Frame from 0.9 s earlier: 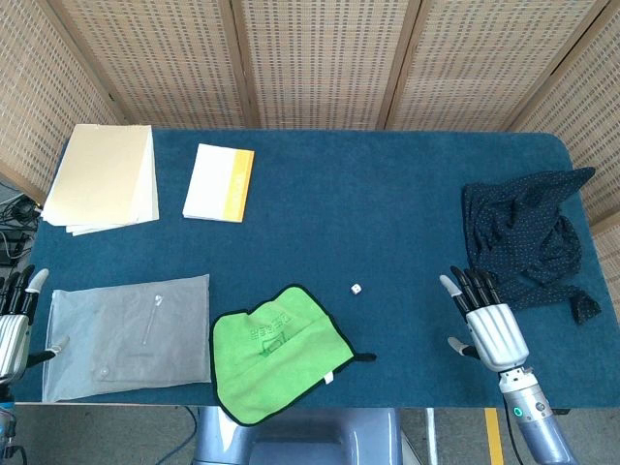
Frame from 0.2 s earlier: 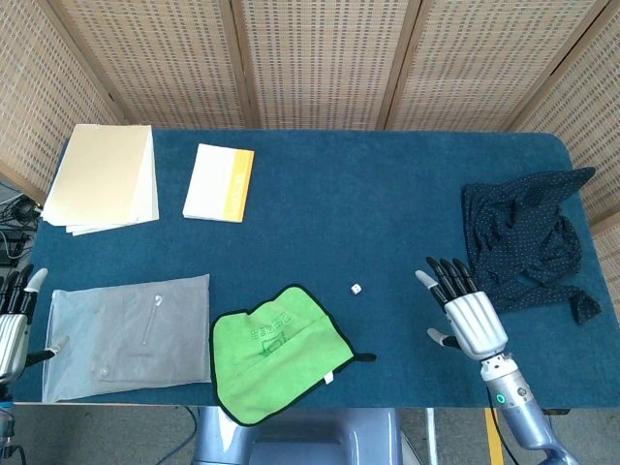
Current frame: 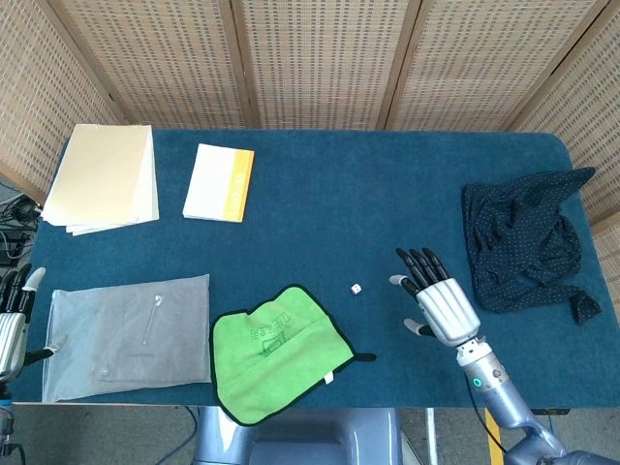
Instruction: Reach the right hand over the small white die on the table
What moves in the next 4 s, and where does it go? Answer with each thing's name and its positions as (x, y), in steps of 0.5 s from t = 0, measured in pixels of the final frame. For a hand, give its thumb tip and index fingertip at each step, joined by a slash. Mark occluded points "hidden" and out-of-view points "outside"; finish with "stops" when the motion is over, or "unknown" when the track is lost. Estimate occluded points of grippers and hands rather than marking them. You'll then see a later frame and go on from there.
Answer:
small white die: (356, 289) hidden hidden (356, 290) (357, 291) (357, 287) (369, 269) (382, 267) hidden
right robot hand: (406, 322)/(391, 280) (352, 311)/(342, 285) (349, 298)/(341, 281) (356, 298)/(349, 284) (361, 298)/(355, 286) (361, 293)/(356, 282) (374, 274)/(368, 261) (394, 269)/(385, 245) (398, 277)/(385, 235)

